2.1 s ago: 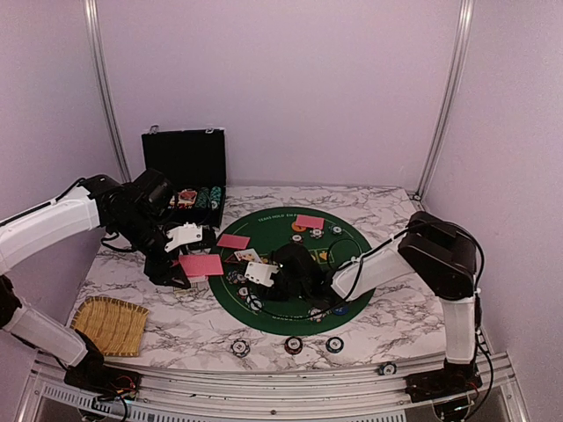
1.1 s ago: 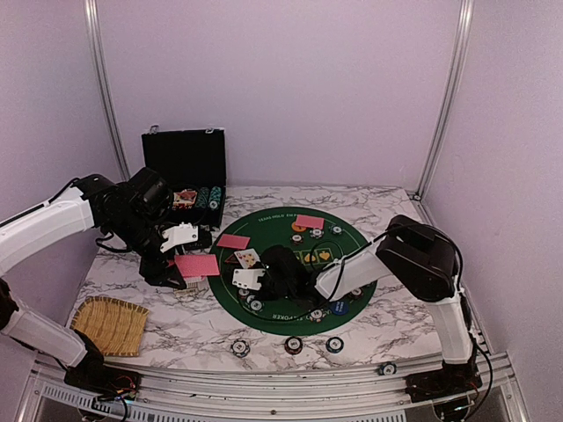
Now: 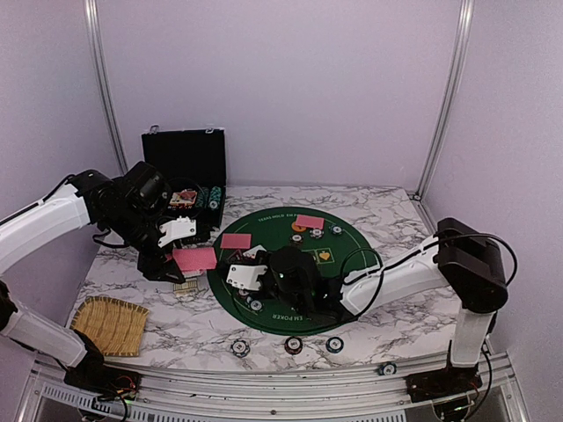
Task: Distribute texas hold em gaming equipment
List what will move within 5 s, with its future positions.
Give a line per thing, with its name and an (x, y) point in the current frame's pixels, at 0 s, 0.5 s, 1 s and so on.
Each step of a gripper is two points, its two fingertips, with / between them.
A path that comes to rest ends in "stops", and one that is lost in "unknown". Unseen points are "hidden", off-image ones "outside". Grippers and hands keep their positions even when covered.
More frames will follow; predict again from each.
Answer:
diamonds playing card: (255, 254) (259, 257) (260, 259) (260, 260) (255, 273) (244, 290) (233, 302) (223, 309) stops
black and white poker chip: (244, 291) (244, 291) (244, 291) (244, 291) (237, 296) (226, 305) (216, 313) (207, 318) stops
teal and white poker chip: (252, 300) (252, 300) (252, 300) (252, 300) (251, 301) (249, 303) (247, 309) (245, 317) stops
robot's right gripper: (245, 258)/(245, 258) (261, 245)/(276, 228) (251, 234)/(257, 230) (258, 245)/(262, 242) (266, 263)/(268, 262) (259, 285)/(260, 284) (247, 298)/(248, 297) (238, 310)/(239, 309) (231, 267)/(257, 256) (281, 226)/(301, 236) (223, 242)/(235, 258)

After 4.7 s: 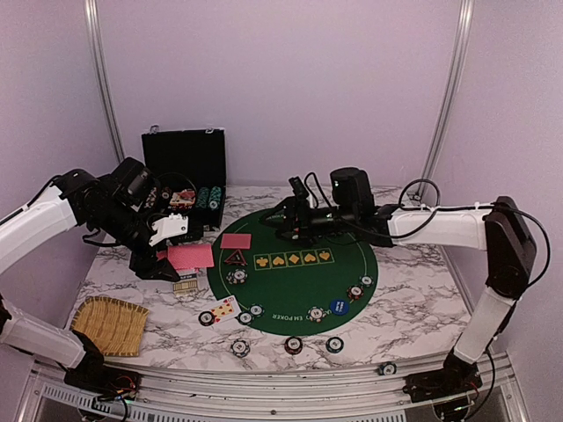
red-backed playing card: (190, 256) (191, 256) (191, 256) (191, 255) (222, 260) (279, 277) (302, 286) (313, 287) stops
robot's right gripper: (260, 221)/(274, 235) (212, 251)/(223, 266) (206, 252)/(210, 261) (206, 254)/(206, 254) (235, 258)/(235, 258) (295, 272)/(295, 272) (315, 283)/(315, 283) (326, 285)/(326, 285) (323, 277)/(339, 279) (268, 236)/(292, 246) (230, 243)/(250, 258)

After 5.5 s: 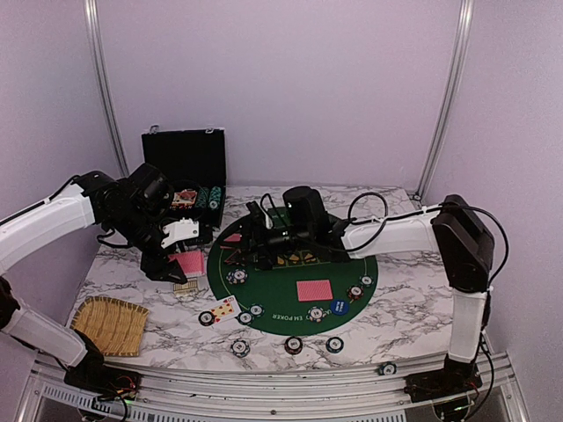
red-backed playing card: (186, 261) (188, 261) (190, 260) (191, 260) (193, 259) (199, 258) (202, 257) (211, 257) (226, 243) (242, 226) (241, 236)
robot's right gripper: (218, 243)/(235, 260) (200, 253)/(216, 272) (182, 257)/(196, 276) (179, 262)/(191, 278) (194, 259)/(204, 272) (201, 257)/(209, 268) (206, 256)/(210, 263) (218, 261)/(220, 263) (237, 242)/(237, 242) (244, 226)/(244, 226) (244, 235)/(246, 236)

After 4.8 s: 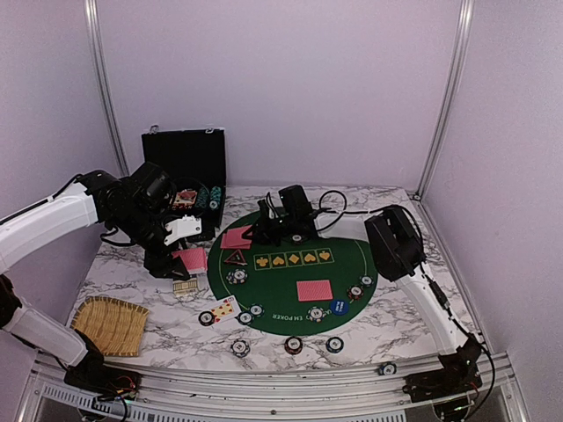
robot's right gripper: (245, 236)/(245, 237) (241, 228)/(249, 235) (246, 228)/(266, 238) (241, 230)/(260, 240) (245, 241)/(263, 251) (274, 272)/(294, 279) (287, 283)/(309, 289) (231, 248)/(249, 263) (200, 250)/(216, 269) (184, 261)/(199, 280) (189, 258)/(202, 273)

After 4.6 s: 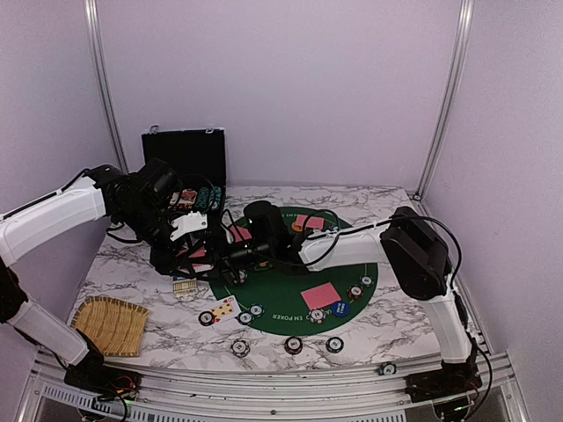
red-backed diamonds playing card: (195, 257) (199, 258) (204, 256) (201, 291) (182, 307) stops
robot's right gripper: (183, 260)/(197, 277) (198, 255)/(209, 269) (211, 252)/(218, 260) (220, 254)/(221, 256) (220, 248)/(225, 258) (207, 241)/(216, 259) (195, 255)/(205, 272) (185, 259)/(195, 275) (203, 255)/(210, 267) (209, 253)/(213, 258) (214, 253)/(214, 254)

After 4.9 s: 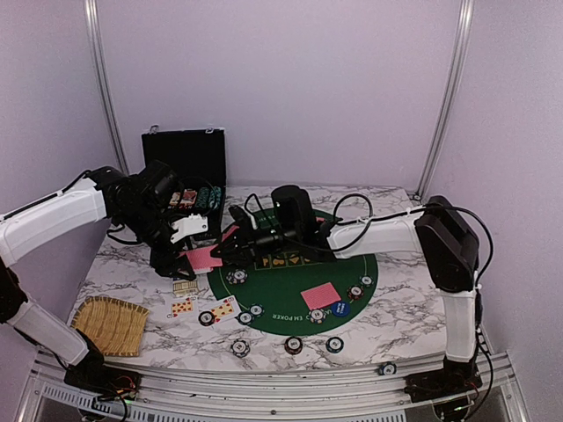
red-backed playing card: (204, 257) (210, 256) (232, 249) (286, 208) (310, 210) (309, 215) (309, 217) (309, 217) hidden hidden (309, 217)
robot's right gripper: (213, 254)/(214, 255) (222, 251)/(222, 251) (244, 243)/(244, 243) (303, 198)/(303, 198) (317, 209)/(317, 209) (314, 209)/(321, 217) (314, 203)/(336, 216) (329, 171)/(352, 187) (295, 195)/(311, 214) (230, 252)/(245, 269) (203, 249)/(216, 267)

